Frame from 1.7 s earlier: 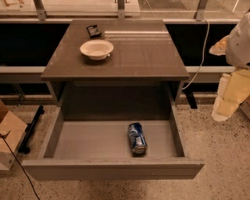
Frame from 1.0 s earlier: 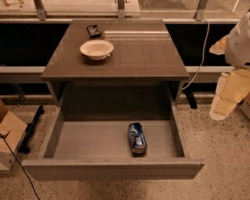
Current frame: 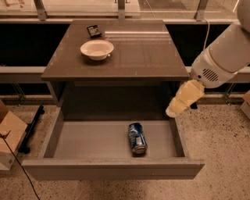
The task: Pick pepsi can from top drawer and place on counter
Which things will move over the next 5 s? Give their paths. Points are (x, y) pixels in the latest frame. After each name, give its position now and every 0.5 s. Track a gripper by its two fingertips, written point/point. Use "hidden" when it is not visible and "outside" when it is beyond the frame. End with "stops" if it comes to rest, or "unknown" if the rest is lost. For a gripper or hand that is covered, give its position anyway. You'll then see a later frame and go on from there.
blue pepsi can: (137, 138) (137, 138) (137, 138) (137, 138) (137, 138) (137, 138) (137, 138) (138, 138) (141, 139) (143, 130) (144, 122)
robot gripper with yellow fingers: (170, 113)/(194, 70) (153, 114)/(180, 82) (137, 114)/(167, 95) (130, 118)/(162, 102) (123, 121)/(157, 110) (118, 125)/(154, 117) (117, 129)/(155, 121) (121, 133)/(154, 127) (130, 136)/(150, 132) (132, 127)/(149, 123) (133, 118)/(148, 114)

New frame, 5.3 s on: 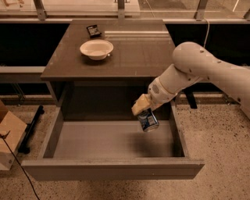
blue pepsi can: (146, 116) (149, 95) (153, 74) (154, 58) (152, 51) (149, 45) (146, 42) (142, 42) (141, 43) (142, 47) (141, 49)
robot gripper with yellow fingers: (134, 112)/(147, 108) (138, 91)/(149, 87) (141, 70)/(151, 65) (143, 55)/(151, 49) (141, 48)/(149, 43) (139, 42)/(147, 37) (137, 39)/(145, 34) (133, 39)/(141, 33) (133, 41)/(141, 34) (134, 45)/(142, 38) (133, 47)/(142, 40)

